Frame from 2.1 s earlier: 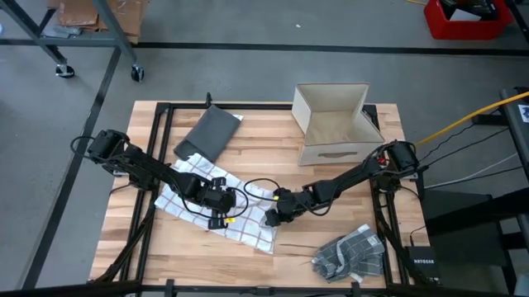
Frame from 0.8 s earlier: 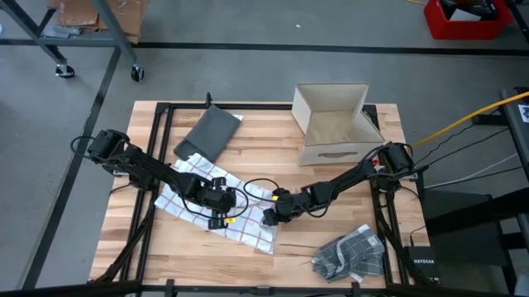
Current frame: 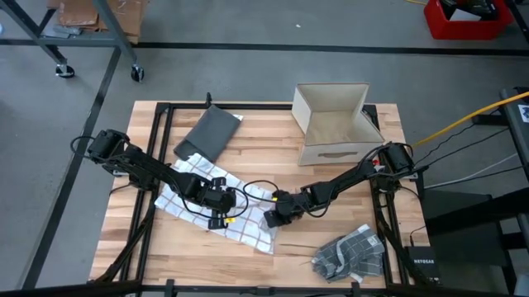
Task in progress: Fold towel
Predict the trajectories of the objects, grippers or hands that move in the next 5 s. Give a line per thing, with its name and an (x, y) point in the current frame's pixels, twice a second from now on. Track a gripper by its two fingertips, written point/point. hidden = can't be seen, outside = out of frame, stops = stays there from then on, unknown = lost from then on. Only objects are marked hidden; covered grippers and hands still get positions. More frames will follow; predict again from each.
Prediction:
white checkered towel: (218, 204) (219, 205) (220, 205) (220, 205) (221, 210) (225, 218) (230, 225) (231, 225) (235, 223) stops
robot's left gripper: (230, 207)/(230, 207) (230, 207)/(230, 207) (230, 207)/(230, 207) (233, 213)/(233, 213) (235, 233)/(235, 233) (221, 253)/(221, 253) (205, 204)/(205, 204) (212, 187)/(212, 187) (238, 172)/(238, 172) (247, 173)/(247, 173) (249, 201)/(249, 202)
robot's right gripper: (269, 226)/(269, 225) (278, 235)/(278, 235) (285, 249)/(286, 249) (270, 216)/(270, 216) (283, 197)/(283, 197) (287, 230)/(287, 230) (290, 242)/(290, 242) (287, 247)/(287, 247) (287, 250)/(287, 250) (284, 248)/(284, 248) (288, 253)/(288, 252)

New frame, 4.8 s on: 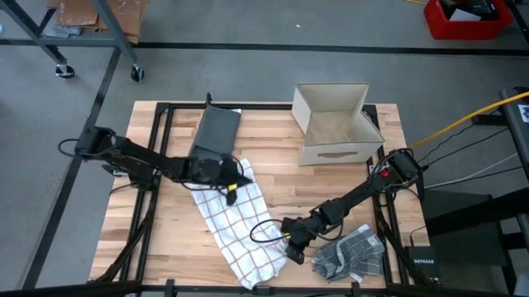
white checkered towel: (237, 222) (237, 222) (237, 222) (237, 222) (237, 222) (237, 223) (236, 224) (234, 227) (232, 228) (228, 227) (226, 226)
robot's left gripper: (252, 181)/(252, 181) (240, 221)/(238, 228) (231, 245)/(226, 254) (236, 260)/(230, 268) (234, 259)/(228, 266) (239, 255)/(237, 260) (233, 271)/(233, 271) (239, 262)/(239, 262) (237, 276)/(237, 276) (232, 271)/(232, 271) (229, 263)/(229, 266)
robot's right gripper: (287, 252)/(287, 251) (289, 257)/(288, 250) (292, 258)/(286, 248) (293, 254)/(286, 245) (292, 253)/(285, 243) (290, 252)/(285, 245) (288, 266)/(288, 265) (281, 267)/(281, 267) (258, 260)/(258, 260) (251, 235)/(251, 235) (246, 225)/(246, 225)

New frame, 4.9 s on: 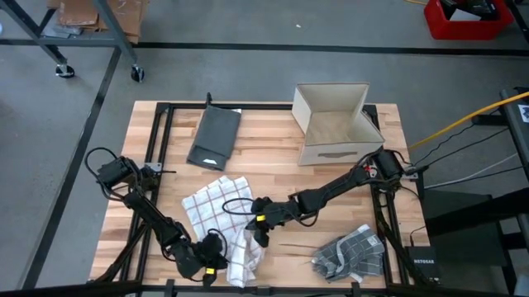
white checkered towel: (226, 226) (226, 226) (226, 225) (226, 223) (231, 219) (234, 218) (235, 221) stops
robot's left gripper: (230, 265)/(230, 267) (226, 272)/(225, 282) (227, 272)/(227, 280) (222, 269)/(223, 273) (230, 255)/(232, 263) (239, 252)/(240, 262) (248, 257)/(247, 269) (238, 254)/(237, 266) (243, 268)/(241, 281) (258, 260)/(256, 273) (263, 262)/(261, 275)
robot's right gripper: (246, 227)/(246, 227) (244, 218)/(244, 218) (243, 212)/(243, 212) (246, 212)/(246, 212) (248, 214)/(248, 214) (254, 211)/(254, 211) (255, 212)/(255, 212) stops

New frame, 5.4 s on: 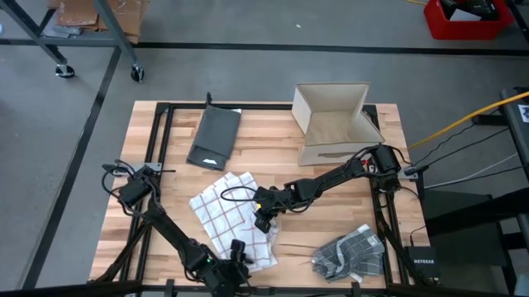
white checkered towel: (235, 223) (235, 223) (234, 222) (235, 222) (236, 222) (238, 220) (239, 218) (239, 217) (238, 212) (239, 207) (239, 206)
robot's left gripper: (254, 262)/(252, 274) (253, 261)/(251, 272) (254, 261)/(254, 262) (242, 260)/(242, 260) (232, 258)/(233, 259) (228, 253)/(234, 257) (224, 247)/(228, 250) (208, 229)/(211, 231) (213, 229)/(214, 230) (217, 224)/(218, 225) (224, 215)/(225, 216)
robot's right gripper: (255, 216)/(255, 215) (255, 216)/(255, 215) (255, 216)/(256, 216) (259, 217)/(259, 217) (259, 220)/(260, 220) (260, 221)/(260, 221) (263, 220)/(263, 220) (263, 220)/(263, 220) (259, 206)/(259, 206) (257, 192)/(257, 191) (256, 190)/(259, 182)

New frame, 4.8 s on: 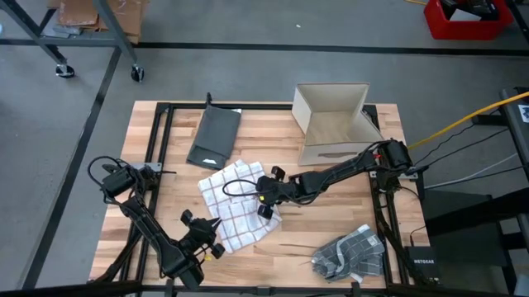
robot's left gripper: (220, 218)/(221, 219) (229, 221)/(230, 222) (233, 219)/(234, 220) (225, 214)/(227, 216) (226, 218)/(227, 220) (224, 222)/(225, 223) (231, 223)/(232, 225) (239, 244)/(240, 249) (246, 241)/(248, 253) (243, 244)/(245, 256) (241, 244)/(243, 253)
robot's right gripper: (256, 194)/(258, 188) (261, 209)/(261, 200) (259, 204)/(261, 195) (260, 217)/(260, 208) (259, 204)/(260, 195) (263, 187)/(264, 179) (267, 185)/(267, 176) (276, 218)/(273, 208) (277, 221)/(272, 212) stops

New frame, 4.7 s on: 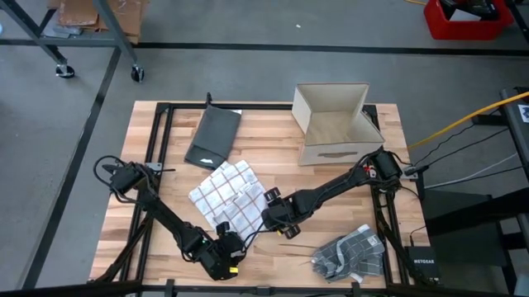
white checkered towel: (233, 205) (238, 206) (245, 208) (256, 234) (251, 252) (248, 247) (247, 243) (246, 240) (245, 237) (243, 234) (241, 232)
robot's left gripper: (243, 244)/(245, 256) (239, 243)/(240, 249) (235, 247)/(236, 248) (227, 266)/(227, 267) (223, 288)/(223, 288) (225, 249)/(225, 249) (226, 228)/(227, 229) (222, 223)/(223, 224) stops
robot's right gripper: (276, 219)/(272, 211) (274, 222)/(273, 218) (277, 234)/(277, 232) (278, 271)/(278, 271) (273, 273)/(273, 272) (274, 248)/(274, 247) (279, 227)/(279, 226) (280, 230)/(281, 221) (268, 229)/(269, 220) (246, 237)/(247, 228) (250, 232)/(250, 231)

